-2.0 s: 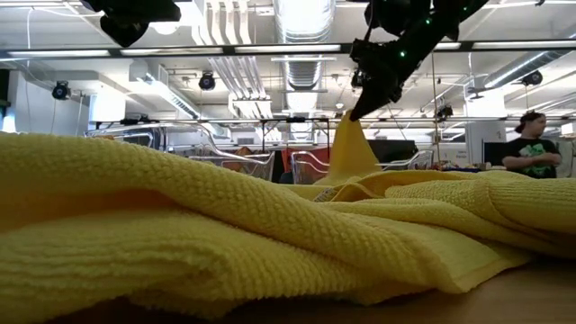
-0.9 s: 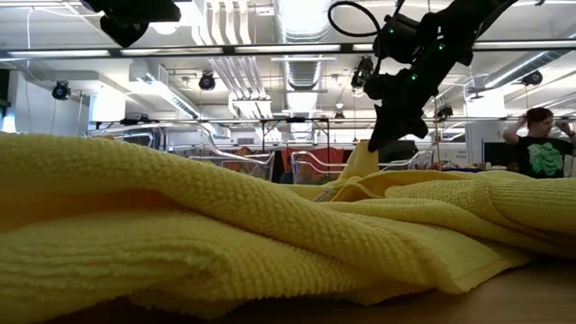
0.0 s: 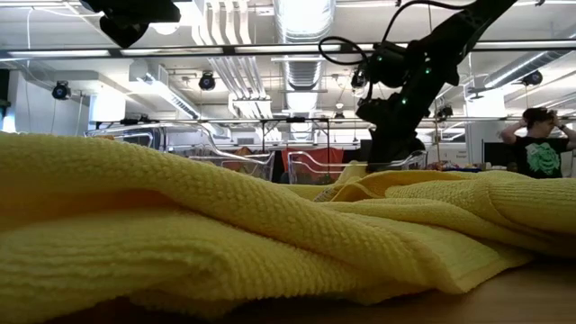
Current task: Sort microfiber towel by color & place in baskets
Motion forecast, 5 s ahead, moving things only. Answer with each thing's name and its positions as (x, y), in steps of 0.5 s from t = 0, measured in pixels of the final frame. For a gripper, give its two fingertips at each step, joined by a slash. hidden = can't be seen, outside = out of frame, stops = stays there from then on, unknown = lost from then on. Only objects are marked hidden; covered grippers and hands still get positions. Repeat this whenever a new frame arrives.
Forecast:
robot's left gripper: (178, 17)/(178, 17) (178, 17)/(178, 17) (178, 17)/(178, 17) (178, 17)/(178, 17) (178, 17)/(178, 17) (178, 17)/(178, 17) (177, 16)/(177, 16) (162, 3)/(161, 3) (148, 14)/(148, 14) (190, 45)/(189, 44) (281, 119)/(284, 123)
robot's right gripper: (370, 169)/(370, 169) (369, 165)/(372, 166) (370, 160)/(380, 164) (369, 141)/(378, 145) (362, 165)/(362, 165) (357, 158)/(357, 158) (359, 113)/(359, 113) (367, 64)/(367, 64) (436, 54)/(436, 54) (475, 58)/(475, 58) (528, 48)/(528, 49)

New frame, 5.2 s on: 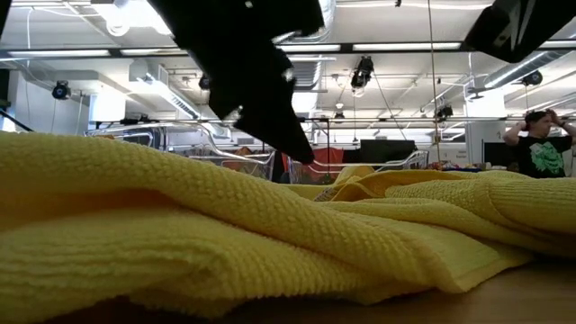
yellow microfiber towel: (297, 196) (297, 197) (298, 198) (300, 163) (301, 104) (309, 63) (324, 50) (325, 61) (327, 83) (329, 104) (332, 125)
robot's left gripper: (301, 147)/(307, 158) (299, 180)/(304, 194) (294, 199)/(296, 203) (306, 156)/(306, 156) outside outside outside outside (327, 27)/(327, 27) (333, 33)/(333, 33) (336, 55)/(336, 55)
robot's right gripper: (530, 45)/(529, 46) (516, 49)/(515, 50) (513, 50)/(513, 51) (504, 52)/(504, 52) (451, 60)/(451, 60) (450, 60)/(450, 60) (446, 30)/(445, 30) (439, 30)/(439, 30) (440, 38)/(440, 39) stops

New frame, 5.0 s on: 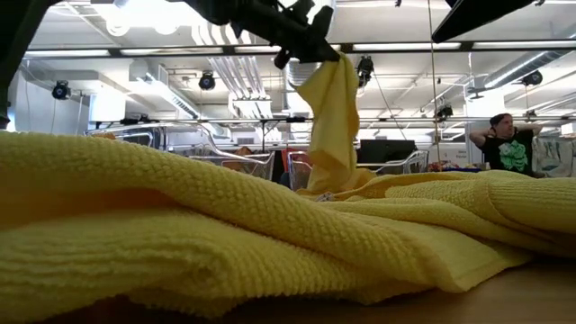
yellow microfiber towel: (332, 125) (341, 133) (338, 144) (337, 152) (345, 148) (356, 156) (356, 164) (347, 174) stops
robot's left gripper: (336, 55)/(336, 55) (341, 62)/(341, 62) (333, 88)/(333, 88) (319, 112)/(319, 112) (343, 87)/(343, 87) (363, 99)/(363, 99) (354, 123)/(354, 123) (326, 152)/(326, 152) (312, 159)/(312, 159) (310, 159)/(314, 159) (301, 152)/(311, 152)
robot's right gripper: (438, 38)/(438, 39) (438, 39)/(437, 40) (438, 41)/(437, 41) (436, 39)/(435, 39) (410, 43)/(410, 44) (409, 46)/(409, 46) (410, 48)/(409, 48) stops

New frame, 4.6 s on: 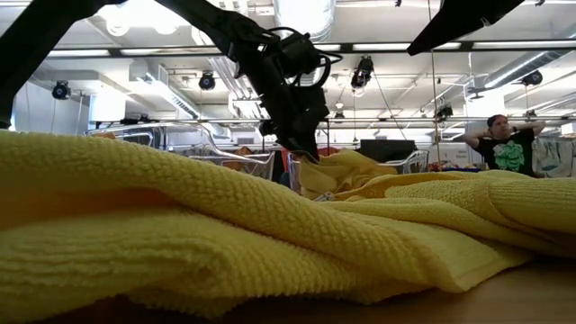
robot's left gripper: (309, 159)/(315, 159) (300, 148)/(311, 148) (295, 141)/(304, 141) (303, 106)/(312, 103) (285, 45)/(293, 31) (247, 48)/(252, 31) (229, 45)/(232, 25) (228, 46)/(231, 26) (227, 52)/(230, 32) stops
robot's right gripper: (410, 52)/(410, 52) (410, 52)/(410, 52) (409, 49)/(409, 50) (399, 56)/(399, 56) (367, 63)/(367, 63) (338, 83)/(339, 83) (332, 134)/(332, 134) (335, 157)/(335, 157) (336, 169)/(336, 169) (341, 188)/(341, 188) (335, 173)/(336, 173)

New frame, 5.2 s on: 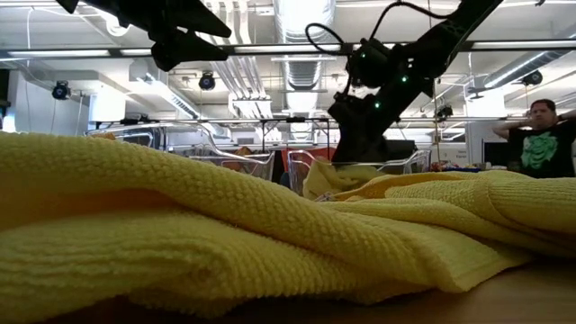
orange microfiber towel: (101, 171) (101, 171) (101, 171) (101, 171) (101, 171) (101, 171) (101, 171) (88, 162) (81, 109) (82, 60) (131, 35)
robot's left gripper: (226, 56)/(229, 36) (226, 57)/(228, 37) (214, 32)/outside (199, 8)/outside (77, 75)/(23, 55) (60, 128)/(4, 127) (65, 168)/(29, 182) (56, 162)/(54, 162) (77, 34)/(77, 34) outside outside
robot's right gripper: (335, 162)/(335, 162) (339, 133)/(339, 133) (343, 71)/(343, 72) (366, 38)/(366, 38) (382, 28)/(382, 29) stops

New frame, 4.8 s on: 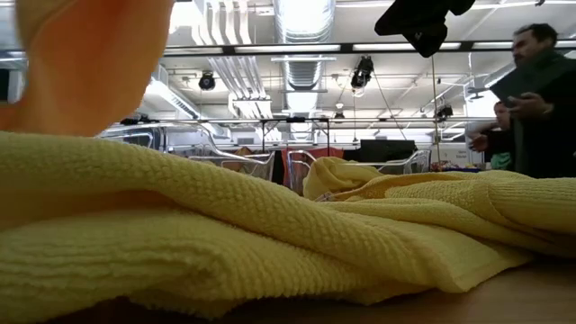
orange microfiber towel: (90, 50) (193, 14) (193, 47) (195, 72) (197, 98) (197, 116) (196, 124) (193, 129) (193, 136) (199, 148) (204, 158)
robot's left gripper: outside outside outside (201, 17)/(201, 17) (203, 46)/(203, 46) (205, 64)/(205, 64) (204, 78)/(204, 78) (196, 84)/(196, 84) (196, 94)/(196, 94) (206, 117)/(206, 117) (214, 136)/(214, 136)
robot's right gripper: (380, 29)/(380, 30) (380, 29)/(380, 30) (380, 29)/(380, 30) (380, 29)/(380, 30) (380, 29)/(380, 30) (380, 30)/(380, 30) (380, 30)/(380, 30) (380, 30)/(380, 30) (382, 34)/(382, 35) (385, 43)/(385, 43) (385, 43)/(385, 43)

